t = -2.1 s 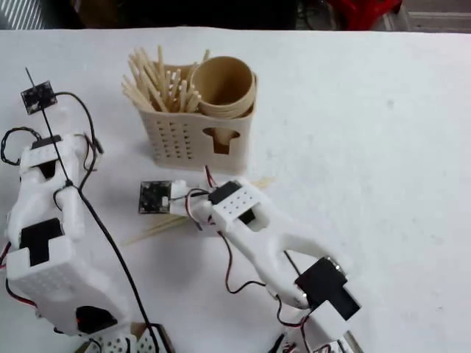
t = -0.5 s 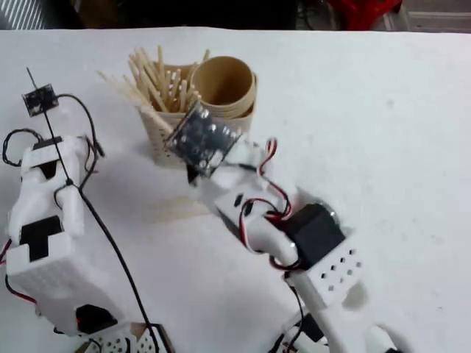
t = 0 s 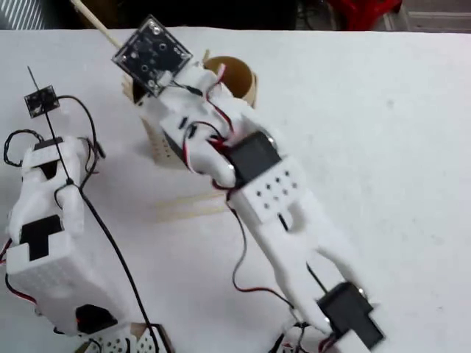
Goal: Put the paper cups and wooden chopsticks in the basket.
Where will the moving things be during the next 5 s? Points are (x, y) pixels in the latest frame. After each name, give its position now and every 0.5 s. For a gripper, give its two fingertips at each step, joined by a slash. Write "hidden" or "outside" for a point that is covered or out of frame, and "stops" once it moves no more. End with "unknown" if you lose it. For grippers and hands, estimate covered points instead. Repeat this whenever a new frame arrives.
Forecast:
wooden chopstick: (125, 53) (127, 53) (138, 56) (149, 58) (160, 91) (162, 100) (162, 100) (162, 100) (162, 100) (162, 100) hidden
wooden chopstick: (216, 210) (216, 210) (216, 210) (216, 210) (216, 210) (216, 210) (216, 210) (215, 209) (215, 208) (214, 206) (187, 152)
right gripper: (135, 71)/(141, 65) (123, 57)/(131, 51) (138, 65)/(146, 59) (154, 73)/(162, 68) (160, 83)/(178, 68) (186, 183)/(199, 165) (193, 231)/(194, 212) (192, 231)/(191, 214) (191, 223)/(190, 210) (190, 216)/(189, 206) (168, 158)/(169, 150)

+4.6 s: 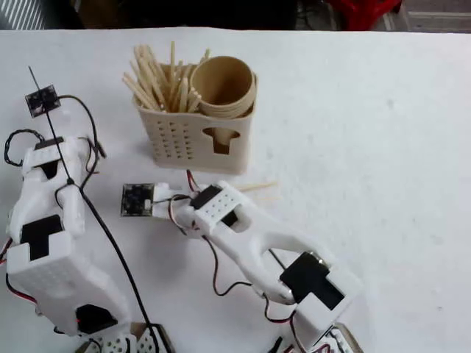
wooden chopstick: (214, 206) (180, 138) (146, 70) (118, 19) (118, 37) (147, 85) (157, 102) stops
wooden chopstick: (213, 195) (213, 195) (213, 195) (213, 195) (213, 195) (213, 195) (213, 195) (213, 195) (211, 205) (198, 179) (178, 127)
right gripper: (190, 214)/(188, 205) (162, 144)/(164, 136) (134, 73)/(139, 67) (110, 19)/(118, 14) (107, 30)/(119, 22) (120, 50)/(149, 29) (159, 159)/(174, 138) (186, 207)/(188, 186) (190, 213)/(190, 202) (182, 181)/(184, 175) (170, 128)/(176, 122)

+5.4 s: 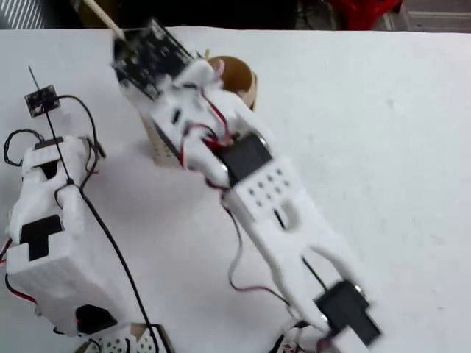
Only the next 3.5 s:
wooden chopstick: (130, 44) (107, 18) (135, 56) (150, 81) (162, 101) stops
left gripper: (96, 159)/(105, 157) (96, 159)/(105, 157) (96, 159)/(105, 157) (94, 155)/(102, 152) (89, 153)/(98, 150) (84, 167)/(93, 164) (95, 201)/(103, 198) (102, 219)/(110, 215)
right gripper: (122, 43)/(130, 38) (101, 18)/(108, 12) (132, 58)/(139, 53) (202, 117)/(211, 109) (266, 172)/(276, 162) (299, 206)/(308, 197) (306, 225)/(312, 221) (309, 234)/(315, 229)

